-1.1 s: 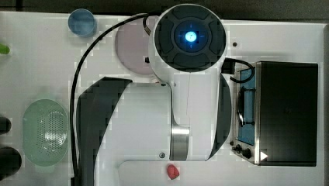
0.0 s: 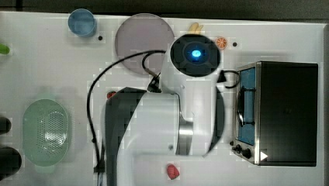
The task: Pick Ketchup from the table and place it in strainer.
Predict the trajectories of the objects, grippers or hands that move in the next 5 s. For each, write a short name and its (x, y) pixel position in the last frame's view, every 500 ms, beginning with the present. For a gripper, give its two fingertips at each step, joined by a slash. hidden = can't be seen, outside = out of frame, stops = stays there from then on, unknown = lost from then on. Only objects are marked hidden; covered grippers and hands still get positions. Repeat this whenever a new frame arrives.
red ketchup bottle: hidden (159, 109) (159, 109) (159, 109) (160, 108) (165, 103) (135, 102) (76, 106) (37, 127) (51, 136) (48, 136)
gripper: (185, 112)/(159, 97) (180, 114)/(155, 111) (178, 103)/(155, 105) (174, 111)/(153, 113) (169, 111)/(154, 113) (176, 111)/(161, 113) (163, 90)/(140, 91) (84, 112)/(62, 113) (36, 140)/(14, 139) (48, 140)/(23, 135) (84, 124)/(58, 110)

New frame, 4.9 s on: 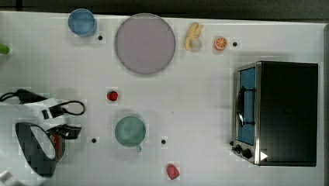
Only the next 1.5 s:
gripper: (73, 130)/(48, 119) (140, 105)/(115, 79) (203, 125)/(188, 94) (188, 125)/(170, 94)

